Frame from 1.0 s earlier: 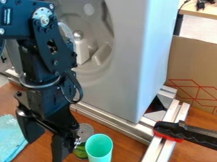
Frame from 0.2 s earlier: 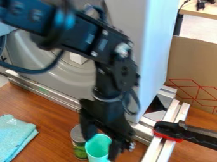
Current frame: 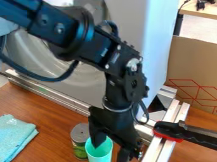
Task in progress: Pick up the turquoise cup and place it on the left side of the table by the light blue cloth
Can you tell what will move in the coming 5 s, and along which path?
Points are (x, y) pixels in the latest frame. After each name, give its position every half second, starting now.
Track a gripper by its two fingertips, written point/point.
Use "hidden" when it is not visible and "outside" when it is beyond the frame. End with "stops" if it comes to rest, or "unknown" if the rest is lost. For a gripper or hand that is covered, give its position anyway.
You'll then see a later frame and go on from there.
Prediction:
turquoise cup: (99, 152) (99, 152) (99, 152) (98, 154) (96, 158) (87, 159) (57, 161) (35, 141) (8, 144) (27, 154) (24, 155)
black robot gripper: (95, 148)/(120, 161) (96, 148)/(121, 161) (97, 148)/(121, 161) (97, 154)/(115, 161) (97, 161)/(104, 161) (91, 161)/(97, 161) (59, 161)/(66, 161) (34, 146)/(40, 151) (6, 144)/(11, 149) (26, 157)/(32, 161) (24, 158)/(35, 161)

